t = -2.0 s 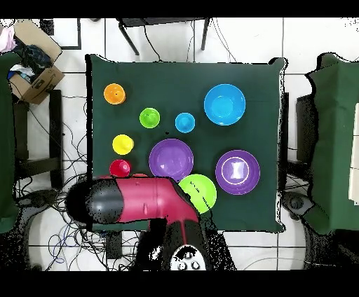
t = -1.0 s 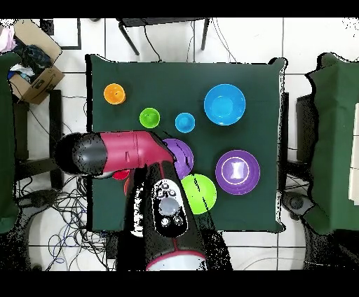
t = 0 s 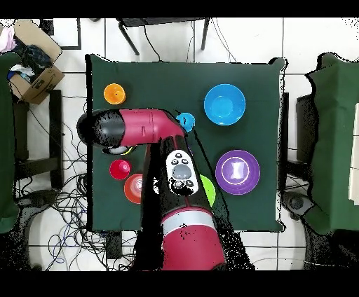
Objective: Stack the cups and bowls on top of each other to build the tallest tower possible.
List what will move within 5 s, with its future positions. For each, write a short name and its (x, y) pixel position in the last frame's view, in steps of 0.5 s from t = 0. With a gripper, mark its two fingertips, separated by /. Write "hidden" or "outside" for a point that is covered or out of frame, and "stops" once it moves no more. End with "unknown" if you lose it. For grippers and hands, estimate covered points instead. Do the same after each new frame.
gripper: (115, 135)/(127, 133) (125, 124)/(137, 122) (138, 116)/(150, 116) (146, 117)/(158, 117) (156, 115)/(167, 116) (169, 104)/(180, 106) (170, 99)/(181, 101) (175, 107)/(186, 109) (178, 104)/(189, 106) (181, 98)/(192, 100) (185, 98)/(196, 100)

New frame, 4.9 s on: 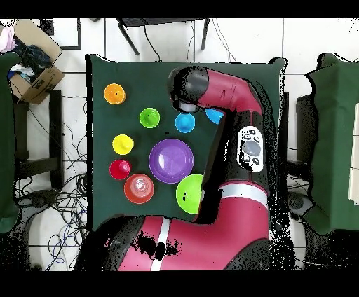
gripper: (184, 96)/(195, 99) (187, 108)/(198, 110) (185, 121)/(196, 123) (185, 122)/(196, 124) (186, 119)/(197, 121) (187, 121)/(197, 123) (189, 124)/(199, 127) (191, 128)/(200, 130) (193, 123)/(194, 123) (192, 119)/(192, 119) (192, 118)/(192, 118)

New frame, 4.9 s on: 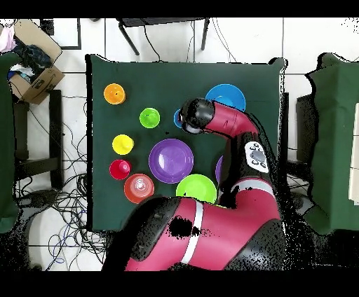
small blue cup: (184, 119) (183, 116) (184, 114) (186, 116) (189, 127) (190, 145) (187, 157) (183, 165) (179, 168) (174, 171) (170, 172)
gripper: (192, 118)/(192, 118) (192, 117)/(192, 117) (194, 114)/(194, 114) (196, 117)/(196, 117) (198, 130)/(198, 130) (198, 147)/(198, 147) (194, 163)/(194, 163) (191, 169)/(191, 169) (187, 170)/(187, 170) (181, 173)/(181, 173) (178, 173)/(178, 173)

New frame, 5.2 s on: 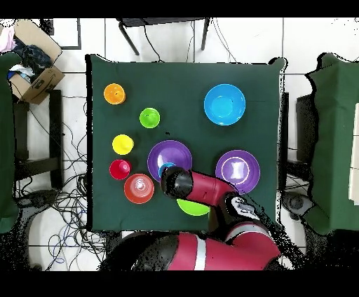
small blue cup: (168, 173) (162, 170) (157, 166) (154, 159) (154, 155) (157, 152) (160, 146) (163, 145) (164, 140) (166, 133) (167, 125)
large purple bowl: (169, 162) (164, 160) (159, 156) (155, 151) (155, 150) (155, 149) (156, 147) (158, 145) (159, 141) (161, 135) (163, 129)
small green cup: (150, 118) (150, 118) (150, 118) (150, 118) (150, 118) (150, 116) (150, 115) (150, 113) (150, 109) (149, 105) (147, 100)
gripper: (176, 173)/(176, 173) (171, 171)/(171, 171) (166, 164)/(166, 164) (163, 157)/(163, 157) (164, 154)/(164, 154) (165, 151)/(165, 151) (168, 146)/(168, 146) (171, 143)/(171, 143) (172, 139)/(172, 139) (174, 130)/(174, 130) (175, 124)/(175, 124)

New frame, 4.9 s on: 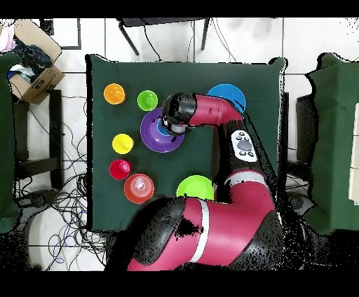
small blue cup: (167, 126) (168, 117) (169, 105) (170, 99) (168, 109) (166, 117) (168, 115) (173, 104) (177, 94) (179, 91) (182, 101)
large purple bowl: (163, 129) (164, 122) (166, 109) (167, 103) (168, 105) (169, 108) (168, 109) (172, 100) (175, 90) (177, 87) (178, 92)
small green cup: (148, 100) (145, 93) (142, 86) (140, 83) stops
gripper: (175, 125)/(175, 125) (176, 116)/(176, 116) (176, 102)/(176, 102) (178, 96)/(178, 96) (176, 114)/(176, 114) (174, 120)/(174, 120) (175, 117)/(175, 117) (181, 103)/(181, 103) (184, 93)/(184, 93) (186, 91)/(186, 91) (190, 105)/(190, 105)

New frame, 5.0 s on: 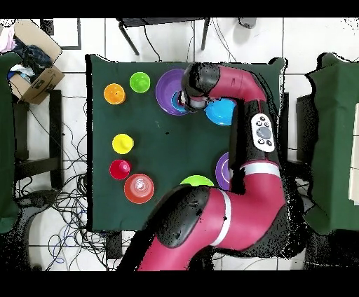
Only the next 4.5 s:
small blue cup: (182, 101) (193, 110) (192, 117) (186, 125) (180, 128) (174, 126) (169, 119) (173, 103) (173, 101) (171, 106)
large purple bowl: (178, 92) (183, 101) stops
gripper: (190, 105)/(190, 105) (201, 114)/(201, 114) (201, 120)/(201, 120) (195, 128)/(195, 128) (190, 130)/(190, 130) (183, 128)/(183, 128) (179, 119)/(179, 119) (183, 105)/(183, 105) (182, 102)/(182, 102) (180, 107)/(180, 107)

